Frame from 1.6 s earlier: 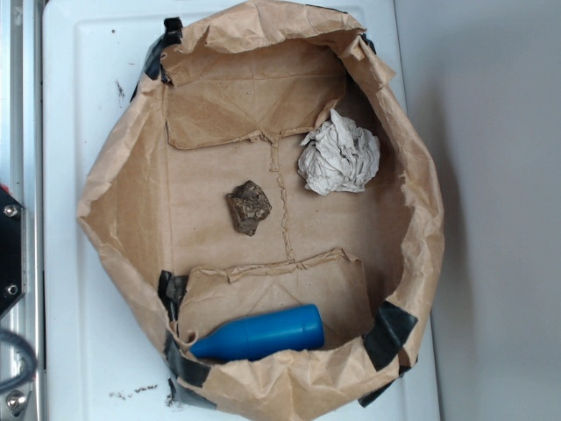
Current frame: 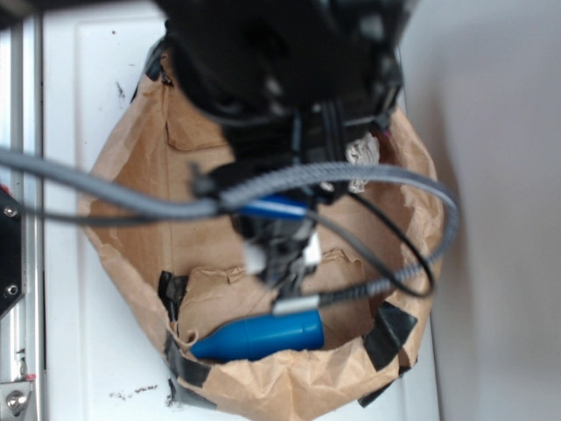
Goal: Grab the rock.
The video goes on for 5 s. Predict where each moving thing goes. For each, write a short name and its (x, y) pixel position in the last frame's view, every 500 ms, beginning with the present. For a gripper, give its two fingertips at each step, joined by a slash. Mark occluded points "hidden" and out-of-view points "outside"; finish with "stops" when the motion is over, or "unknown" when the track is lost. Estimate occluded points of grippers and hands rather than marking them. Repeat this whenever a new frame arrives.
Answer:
black robot gripper: (282, 268)/(276, 132) (279, 277)/(277, 172) (298, 265)/(296, 175) (300, 262)/(299, 179) (291, 251)/(292, 164) (267, 242)/(269, 150) (191, 246)/(188, 153) (252, 237)/(253, 150) (283, 227)/(286, 151) (292, 219)/(295, 155) (285, 232)/(288, 147)

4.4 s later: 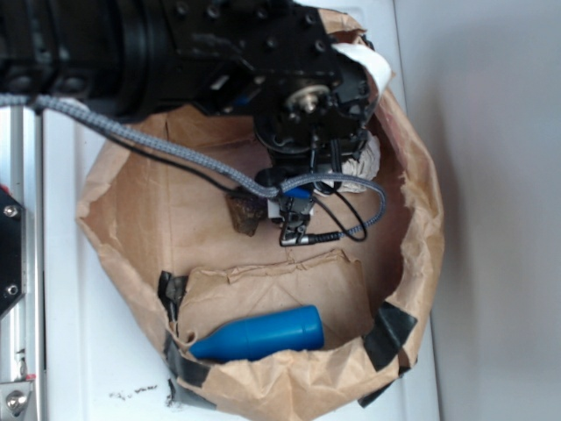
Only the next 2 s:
black robot gripper: (292, 215)/(295, 158) (288, 231)/(291, 147) (265, 243)/(266, 156) (252, 253)/(251, 169) (254, 256)/(252, 175)

